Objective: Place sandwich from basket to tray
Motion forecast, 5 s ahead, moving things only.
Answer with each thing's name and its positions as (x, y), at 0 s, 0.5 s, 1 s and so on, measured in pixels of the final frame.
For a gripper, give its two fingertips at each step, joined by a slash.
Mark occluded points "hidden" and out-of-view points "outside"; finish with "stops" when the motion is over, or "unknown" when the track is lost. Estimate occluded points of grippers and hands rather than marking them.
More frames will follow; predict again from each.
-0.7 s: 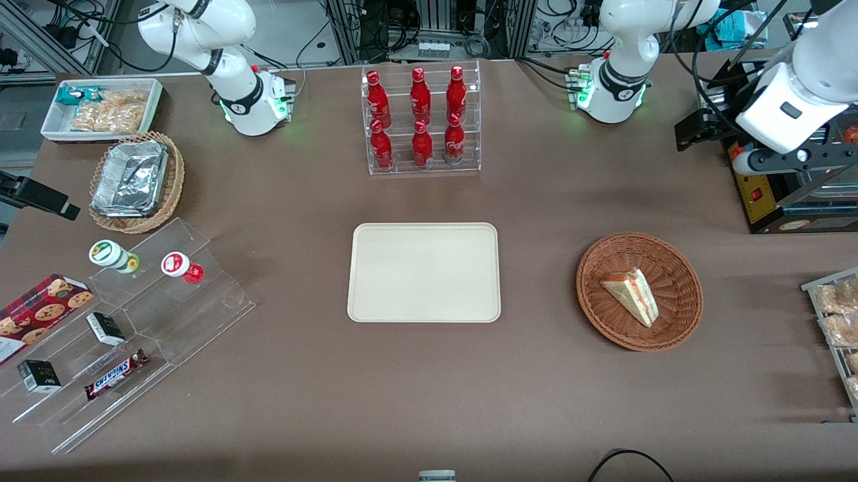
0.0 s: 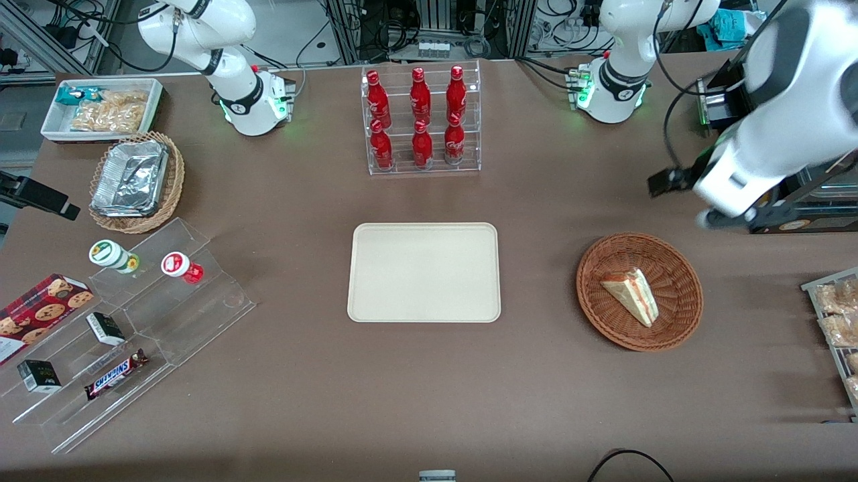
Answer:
triangular sandwich: (633, 295) (633, 295) (633, 295) (626, 298) (599, 298) (493, 276) (429, 260) (421, 269) stops
gripper: (653, 194)/(702, 189) (616, 257)/(647, 236) (611, 279)/(637, 255) (618, 291)/(636, 273) (597, 288)/(604, 284) (483, 241)/(490, 240) (428, 234)/(435, 234) (414, 251)/(432, 250) (454, 262)/(494, 258) (613, 218)/(666, 216) (706, 182)/(765, 180)

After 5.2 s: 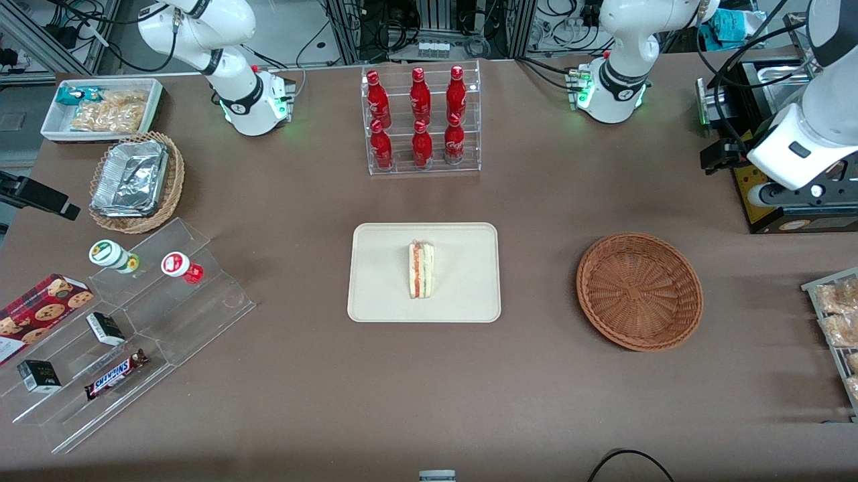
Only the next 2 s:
gripper: (709, 170)/(768, 166) (706, 165)/(765, 162) (696, 166)/(752, 165) (704, 180)/(762, 184) unknown

